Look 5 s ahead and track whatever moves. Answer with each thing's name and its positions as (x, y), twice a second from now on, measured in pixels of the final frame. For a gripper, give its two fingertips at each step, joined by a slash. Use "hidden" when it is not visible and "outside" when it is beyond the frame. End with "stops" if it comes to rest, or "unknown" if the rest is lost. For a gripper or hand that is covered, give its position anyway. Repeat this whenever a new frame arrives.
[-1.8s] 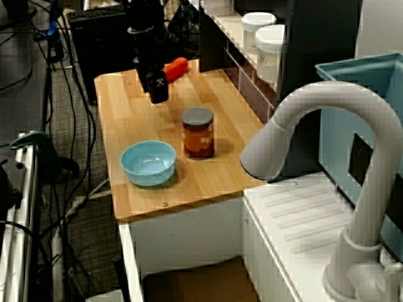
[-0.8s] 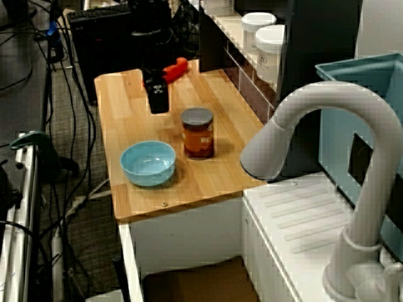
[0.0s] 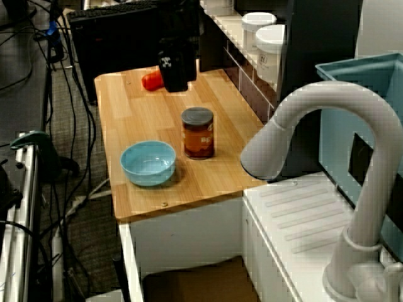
orange can with grey lid: (198, 133) (198, 133) (198, 133) (197, 132) (195, 129) (193, 127) (188, 123) (173, 118) (155, 112) (136, 106) (125, 103)
black robot gripper: (178, 90)/(186, 79) (189, 87)/(202, 77) (195, 113)/(208, 100) (200, 133)/(211, 118) (203, 151)/(212, 134) (209, 152)/(216, 134) (210, 138)/(214, 123) (192, 123)/(196, 111) (169, 111)/(174, 100) (146, 99)/(153, 89) (127, 86)/(135, 78)

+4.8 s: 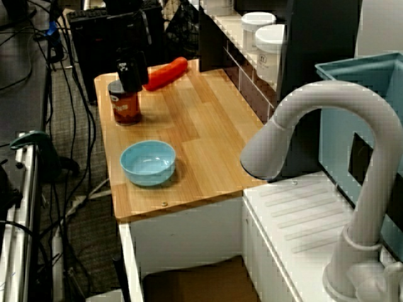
orange can with grey lid: (125, 103) (125, 103) (125, 103) (125, 103) (125, 103) (125, 103) (125, 103) (136, 102) (157, 98) (182, 92) (189, 91)
black robot gripper: (133, 91)/(140, 83) (119, 77)/(128, 70) (105, 63)/(116, 57) (83, 65)/(94, 59) (84, 82)/(94, 74) (92, 100)/(100, 90) (100, 118)/(106, 106) (113, 117)/(116, 111) (135, 112)/(135, 108) (161, 101)/(161, 98) (169, 103)/(168, 99)

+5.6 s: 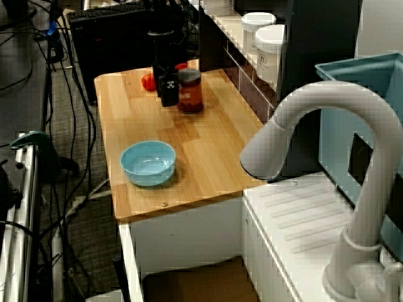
red sausage: (165, 74) (165, 74) (165, 74) (165, 74) (165, 74) (165, 74) (165, 74) (166, 74) (167, 74) (165, 66) (161, 51)
black robot gripper: (170, 105)/(169, 101) (159, 87)/(158, 82) (148, 69)/(147, 64) (151, 60)/(145, 54) (163, 57)/(152, 50) (164, 57)/(152, 50) (170, 66)/(158, 58) (174, 75)/(161, 65) (174, 84)/(164, 72) (169, 77)/(163, 67) (163, 62)/(158, 53)

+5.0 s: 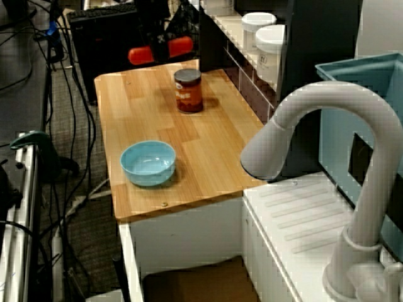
red sausage: (161, 51) (153, 51) (158, 79) (160, 104) (152, 123) (150, 132) (157, 138) (163, 144) (161, 144) stops
black robot gripper: (163, 62)/(158, 53) (152, 62)/(148, 53) (155, 93)/(152, 83) (155, 120)/(153, 109) (146, 139)/(145, 127) (142, 150)/(143, 137) (147, 158)/(148, 144) (149, 160)/(151, 145) (145, 138)/(146, 123) (140, 116)/(142, 101) (155, 93)/(153, 81)

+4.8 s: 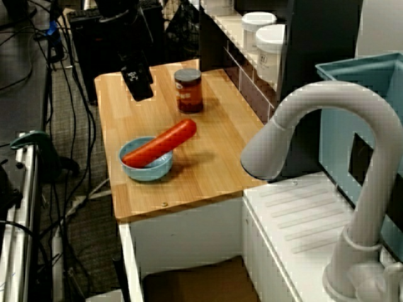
orange can with grey lid: (189, 91) (189, 91) (189, 91) (189, 91) (189, 91) (185, 87) (177, 79) (172, 75) stops
black robot gripper: (144, 98)/(144, 84) (172, 90)/(169, 82) (195, 100)/(193, 95) (203, 105)/(201, 100) (204, 101)/(201, 96) (196, 91)/(194, 87) (185, 77)/(182, 73) (176, 64)/(173, 60) (169, 59)/(166, 56) (150, 49)/(148, 45) (147, 47)/(145, 44)

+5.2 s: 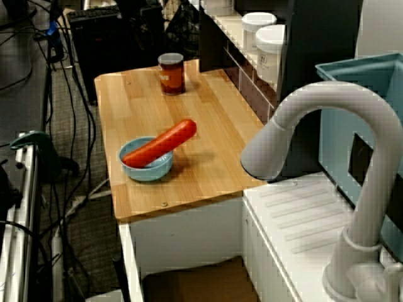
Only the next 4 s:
orange can with grey lid: (172, 74) (172, 74) (170, 76) (161, 82) (150, 89) (145, 91) stops
black robot gripper: (148, 48)/(145, 45) (173, 61)/(171, 58) (185, 69)/(182, 66) (181, 76)/(178, 73) (173, 85)/(170, 81) (169, 90)/(166, 86) (159, 81)/(156, 77) (145, 69)/(142, 66) (132, 58)/(129, 54)

